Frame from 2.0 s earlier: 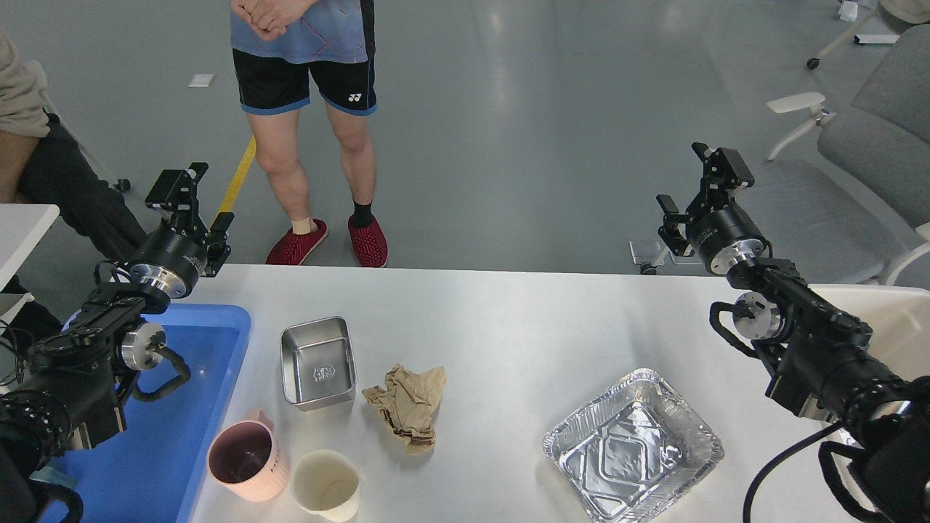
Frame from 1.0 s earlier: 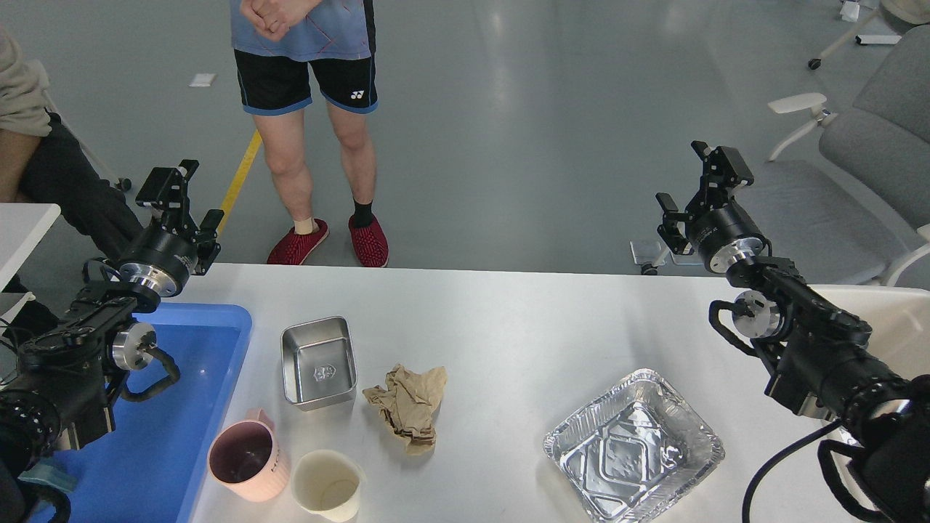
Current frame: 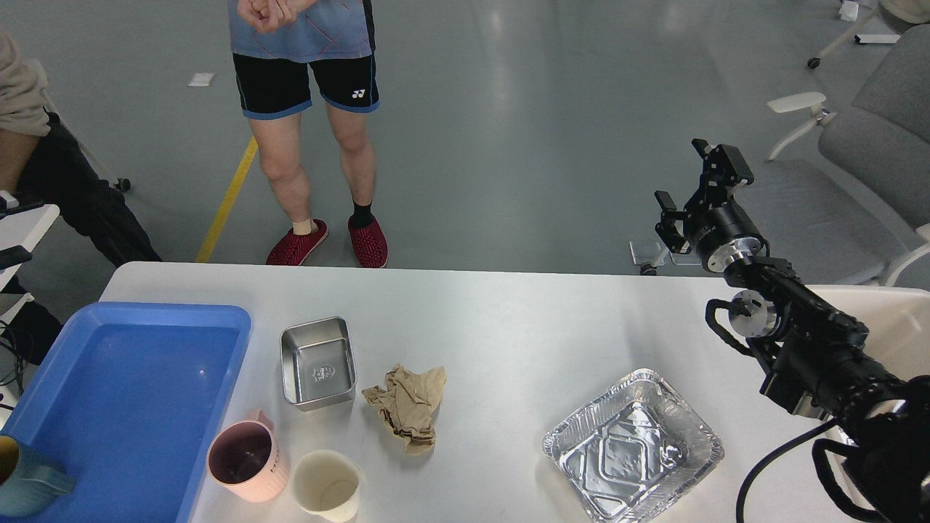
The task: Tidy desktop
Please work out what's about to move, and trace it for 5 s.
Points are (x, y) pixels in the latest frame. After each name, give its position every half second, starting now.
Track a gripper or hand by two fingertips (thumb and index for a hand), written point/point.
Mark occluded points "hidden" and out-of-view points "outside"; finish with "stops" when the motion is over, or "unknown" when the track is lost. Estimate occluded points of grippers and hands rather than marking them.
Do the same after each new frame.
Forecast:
pink mug: (248, 458) (248, 458) (248, 458) (248, 458) (248, 458) (248, 458) (248, 458) (241, 454) (233, 450) (227, 440) (190, 381)
hand on the left: (262, 16)/(267, 32) (273, 30)/(283, 49) (268, 26)/(278, 42) (271, 27)/(280, 43) (275, 27)/(285, 45) (278, 27)/(288, 44) stops
robot's left gripper: (20, 210)/(3, 258) outside (48, 306)/(16, 344) (151, 400)/(111, 426) (206, 413)/(167, 437) (246, 434)/(209, 456) (240, 443)/(203, 463) (243, 451)/(221, 462) (213, 455)/(213, 456) (209, 448)/(209, 448) (177, 376)/(177, 376)
robot's right gripper: (692, 138)/(658, 185) (686, 140)/(653, 187) (684, 140)/(650, 186) (672, 141)/(639, 187) (668, 142)/(635, 188) (667, 141)/(634, 187) stops

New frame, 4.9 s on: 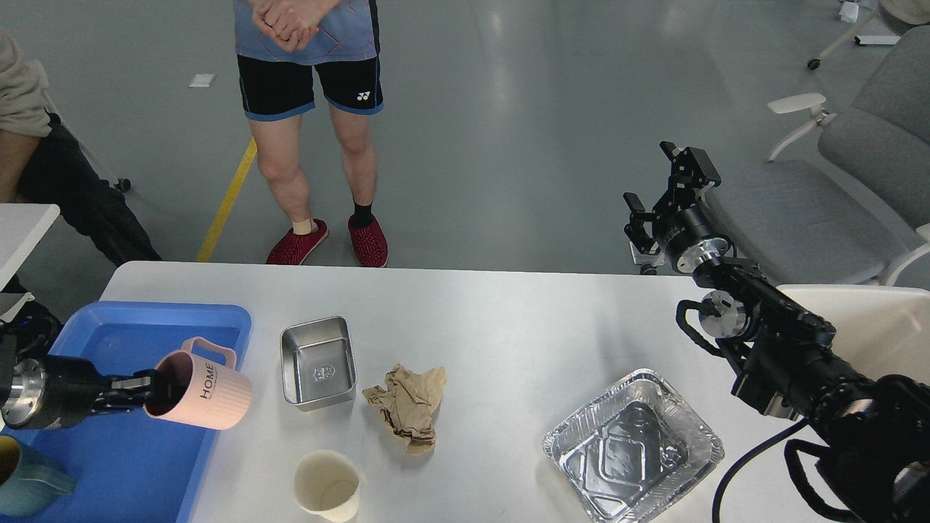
pink mug: (199, 386) (114, 342) (96, 384) (87, 434) (90, 479) (90, 495) stops
hand on the right: (269, 7)/(264, 25) (266, 9)/(276, 33) (263, 8)/(270, 30) (254, 12)/(267, 33) (266, 12)/(280, 36) stops
robot's left gripper: (182, 391)/(182, 391) (97, 346)/(97, 346) (89, 369)/(89, 369) (67, 445)/(66, 445) (68, 477)/(66, 477) (66, 503)/(43, 508) (87, 482)/(33, 494) (83, 447)/(29, 460) (5, 359)/outside outside outside
robot's right gripper: (660, 140)/(627, 187) (657, 141)/(624, 188) (651, 139)/(618, 185) (650, 140)/(617, 186) (652, 141)/(619, 187) (653, 142)/(620, 189) (651, 142)/(619, 189) (651, 140)/(618, 186) (649, 139)/(617, 186) (646, 135)/(615, 182) (642, 135)/(610, 182)

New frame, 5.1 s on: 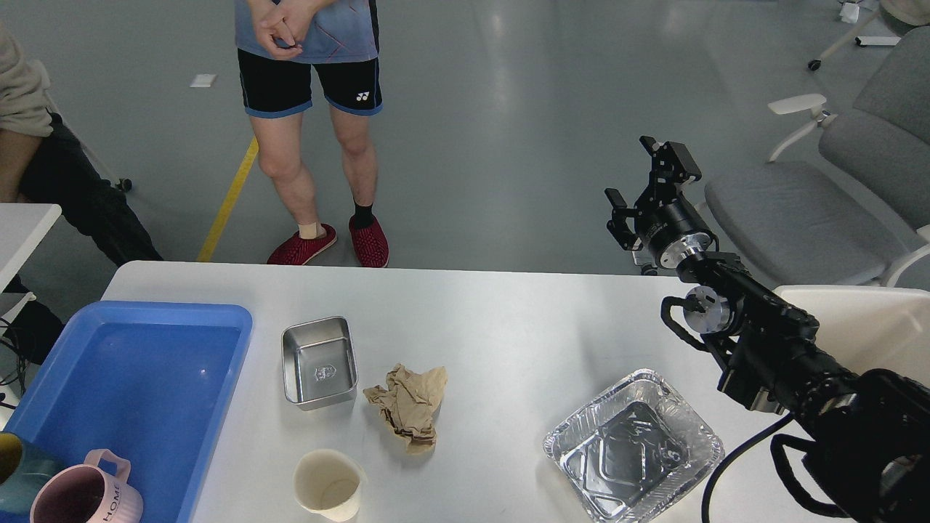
small steel container: (318, 362) (318, 362) (318, 362) (318, 362) (318, 362) (318, 362) (318, 362) (304, 345) (242, 331) (174, 315) (89, 290)
hand on the left: (289, 39)/(299, 51) (283, 41)/(295, 54) (285, 41)/(296, 52) (186, 58)/(211, 79) (151, 65)/(166, 90) (143, 63)/(154, 87) (137, 43)/(163, 72) (289, 84)/(280, 95) (272, 74)/(256, 83) (240, 61)/(224, 71) (224, 82)/(212, 93)
hand on the right: (264, 23)/(283, 41) (257, 23)/(278, 41) (260, 23)/(279, 41) (218, 35)/(228, 48) (179, 50)/(209, 54) (169, 46)/(200, 50) (184, 18)/(199, 27) (295, 8)/(315, 27) outside outside outside
robot's left gripper: outside (142, 288)/(97, 301) (248, 322)/(209, 339) (301, 347)/(266, 366) (304, 359)/(279, 372) (306, 366)/(298, 370) (299, 370)/(299, 370) (283, 350)/(283, 350) (230, 318)/(230, 318) (131, 315)/(131, 315) (55, 292)/(55, 292)

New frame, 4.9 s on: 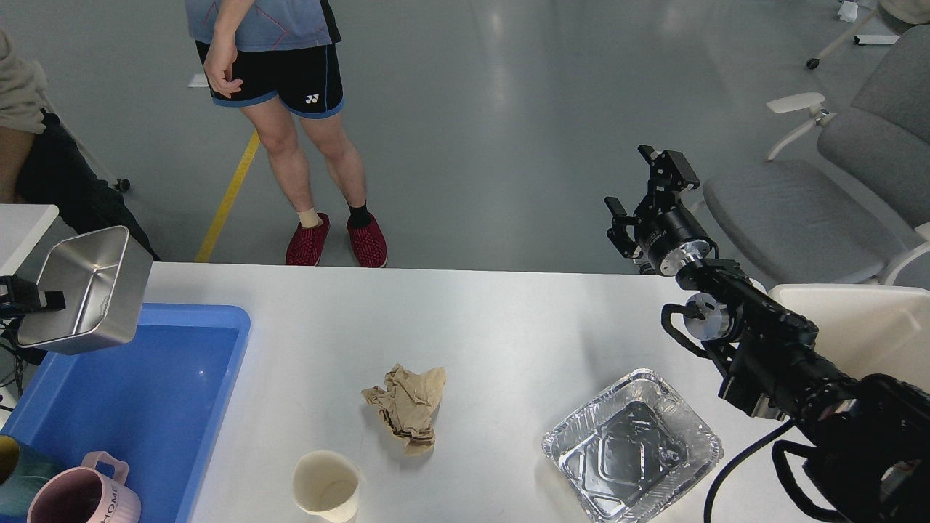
small steel container: (87, 291) (100, 288) (127, 326) (143, 350) (154, 357) (163, 362) stops
hand on the left: (240, 84)/(228, 97) (103, 61)/(81, 57) (101, 49)/(77, 44) (202, 91)/(197, 110) (247, 110)/(235, 121) (276, 129)/(259, 134) (267, 135)/(251, 141) stops
robot's left gripper: (60, 296)/(60, 296) (68, 293)/(68, 293) (119, 338)/(119, 338) (119, 355)/(108, 360) (136, 350)/(98, 366) (94, 234)/(57, 265) (139, 174)/(150, 219) (232, 192)/(257, 234) (214, 198)/(247, 237) (210, 199)/(243, 238) (206, 198)/(239, 238)
robot's right gripper: (638, 144)/(608, 191) (639, 146)/(609, 193) (646, 158)/(616, 204) (647, 159)/(618, 206) (647, 160)/(618, 207) (647, 159)/(618, 206) (656, 161)/(627, 207) (658, 164)/(629, 210) (667, 173)/(635, 218) (644, 161)/(621, 208) (669, 166)/(654, 214)

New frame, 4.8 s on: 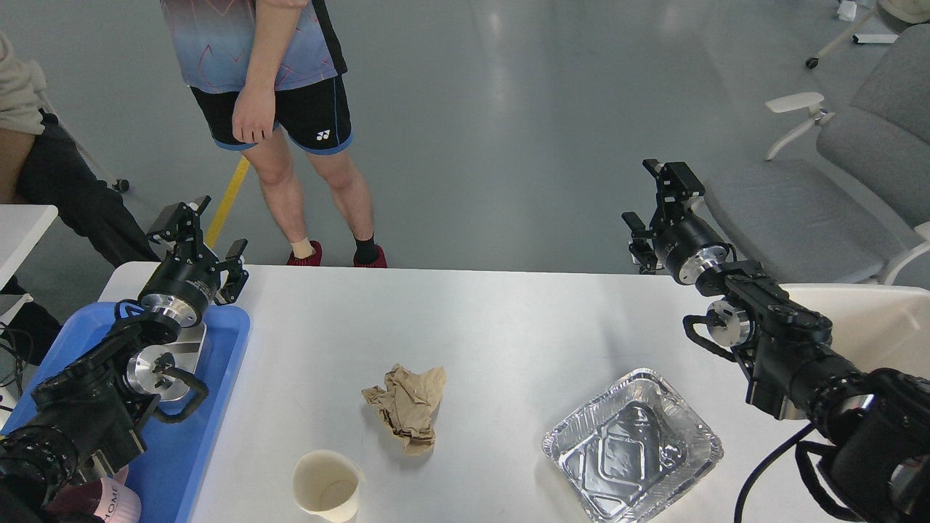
aluminium foil tray: (634, 447) (634, 447) (634, 447) (634, 447) (634, 447) (634, 447) (634, 447) (634, 446) (630, 418) (608, 360) (586, 302)
robot's left gripper: (208, 199)/(241, 238) (206, 198)/(239, 238) (206, 205)/(238, 244) (208, 209)/(240, 248) (212, 211)/(243, 250) (215, 212)/(247, 251) stops
robot's right gripper: (643, 159)/(624, 207) (721, 178)/(713, 227) (923, 206)/(922, 262) outside (815, 318)/(846, 351) (673, 410)/(709, 412) (659, 406)/(697, 398) (662, 410)/(666, 409) (668, 418)/(668, 418) (666, 383)/(666, 383) (640, 297)/(640, 297)

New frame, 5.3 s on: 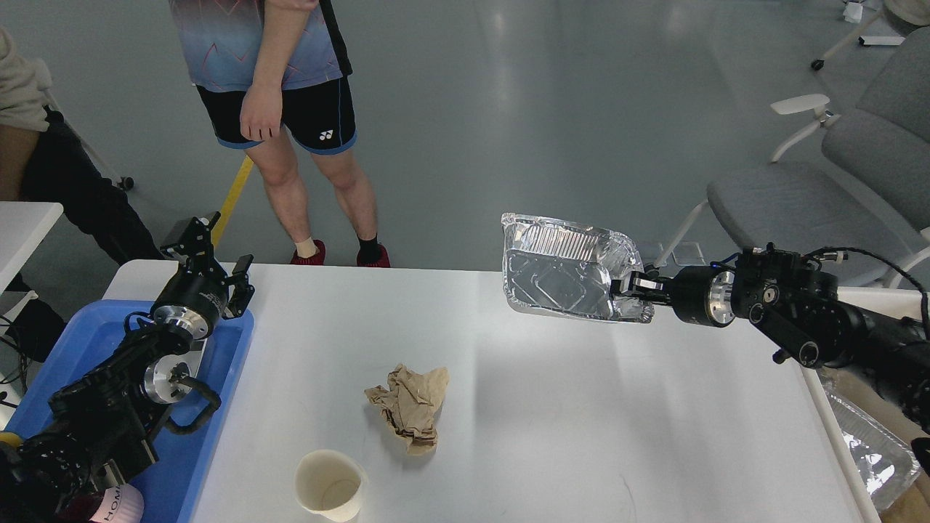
aluminium foil tray: (574, 270) (570, 292) (582, 301) (603, 295) (584, 294) (560, 293) (556, 293) (545, 291) (536, 285) (532, 283) (529, 282)
hand on the left: (279, 132)/(264, 141) (276, 134)/(262, 143) (276, 135)/(262, 144) (275, 135)/(261, 144) (268, 135)/(254, 143) (256, 134)/(242, 142) (230, 135)/(216, 141) (206, 135)/(191, 142) stops
hand on the right: (294, 0)/(312, 6) (291, 0)/(310, 7) (291, 0)/(310, 7) (290, 0)/(309, 9) (286, 0)/(305, 10) (276, 0)/(296, 10) (248, 0)/(271, 10) (227, 0)/(252, 11) stops
robot's left gripper: (217, 215)/(247, 254) (224, 217)/(252, 256) (226, 217)/(254, 256) (233, 217)/(261, 256) (234, 218)/(262, 257) (235, 215)/(263, 254) (236, 198)/(261, 242) (215, 197)/(197, 241) (147, 276)/(105, 302) (165, 259)/(125, 282) (229, 317)/(186, 329)
robot's right gripper: (608, 284)/(608, 284) (595, 292)/(595, 292) (618, 309)/(618, 309) (641, 304)/(641, 304) (619, 309)/(619, 309) (596, 305)/(596, 305) (592, 306)/(592, 306) (578, 302)/(578, 302) (573, 297)/(573, 297) (569, 295)/(569, 295) (566, 294)/(566, 294)

